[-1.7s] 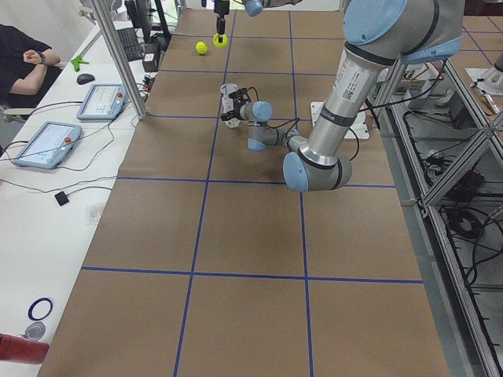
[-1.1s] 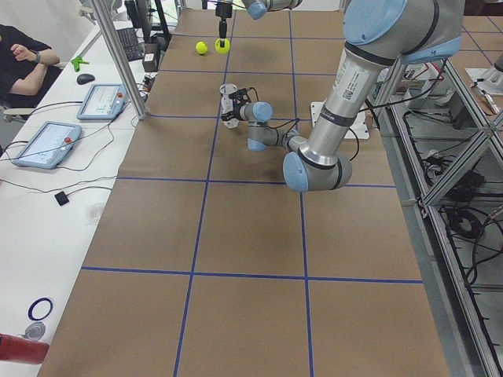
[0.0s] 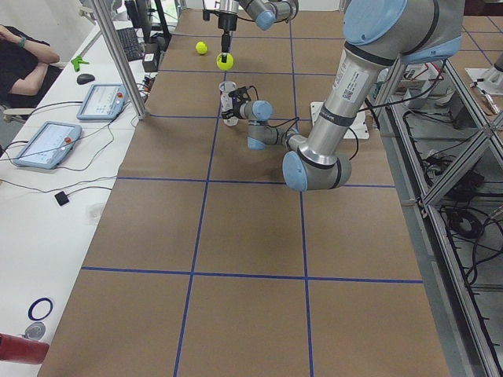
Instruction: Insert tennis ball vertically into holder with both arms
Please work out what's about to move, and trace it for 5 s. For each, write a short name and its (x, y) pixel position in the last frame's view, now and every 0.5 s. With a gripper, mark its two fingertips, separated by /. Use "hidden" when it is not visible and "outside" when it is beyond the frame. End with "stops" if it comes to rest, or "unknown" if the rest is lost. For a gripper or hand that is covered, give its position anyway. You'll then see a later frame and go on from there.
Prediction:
yellow tennis ball: (225, 61) (222, 68) (221, 73) (222, 76) (222, 79) (224, 86) (226, 95) (228, 103) (229, 111) (229, 120) (229, 120)
robot's right gripper: (223, 63)/(223, 62) (222, 71)/(222, 69) (218, 76)/(218, 73) (219, 80)/(219, 77) (220, 82)/(221, 79) (222, 81)/(222, 78) (222, 81)/(223, 78) (222, 80)/(223, 76) (223, 79)/(223, 75) (223, 78)/(224, 74) (223, 74)/(224, 69)

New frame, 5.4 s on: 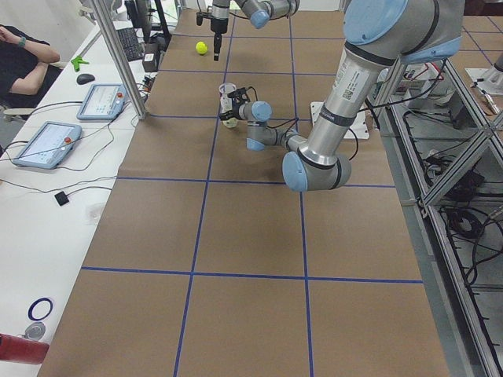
yellow tennis ball: (201, 48) (201, 48) (201, 48) (201, 48) (201, 48) (201, 48) (201, 48) (197, 46) (192, 44) (187, 42) (196, 46)
robot's right gripper: (216, 62)/(217, 55) (204, 41)/(202, 31) (200, 38)/(199, 29) (204, 43)/(202, 34) (206, 47)/(204, 37) (205, 49)/(203, 39) (204, 52)/(202, 42) (202, 52)/(200, 44) (187, 44)/(185, 36) (185, 44)/(186, 38) (198, 49)/(200, 45)

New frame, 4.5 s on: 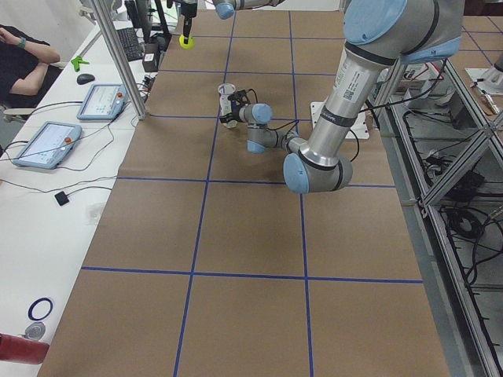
yellow tennis ball: (186, 42) (196, 47) (206, 54) (215, 67) (222, 79) (224, 88) (226, 97) (228, 104) (228, 106) stops
robot's left gripper: (222, 118)/(236, 111) (223, 117)/(237, 111) (223, 115)/(238, 109) (223, 115)/(238, 108) (223, 116)/(238, 109) (223, 117)/(238, 110) (223, 117)/(237, 110) (222, 117)/(237, 110) (224, 119)/(239, 113) (224, 127)/(240, 120) (203, 135)/(219, 126)
robot's right gripper: (185, 44)/(186, 39) (198, 49)/(200, 46) (204, 54)/(206, 51) (213, 70)/(215, 67) (221, 80)/(222, 76) (224, 83)/(225, 79) (224, 82)/(226, 76) (225, 80)/(226, 74) (224, 77)/(226, 72) (220, 64)/(223, 60) (217, 47)/(221, 43)

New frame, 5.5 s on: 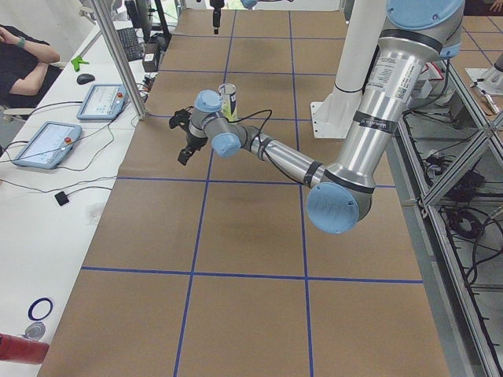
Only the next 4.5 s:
robot's left gripper: (184, 164)/(197, 150) (173, 192)/(185, 175) (172, 226)/(181, 203) (188, 261)/(192, 235) (203, 269)/(209, 242) (208, 271)/(215, 244) stops
robot's right gripper: (216, 34)/(218, 28) (220, 16)/(219, 8) (227, 10)/(225, 3) (241, 13)/(240, 7) (244, 9)/(245, 3) (245, 7)/(246, 1) (247, 7)/(248, 1) (247, 5)/outside (246, 1)/outside (246, 0)/outside

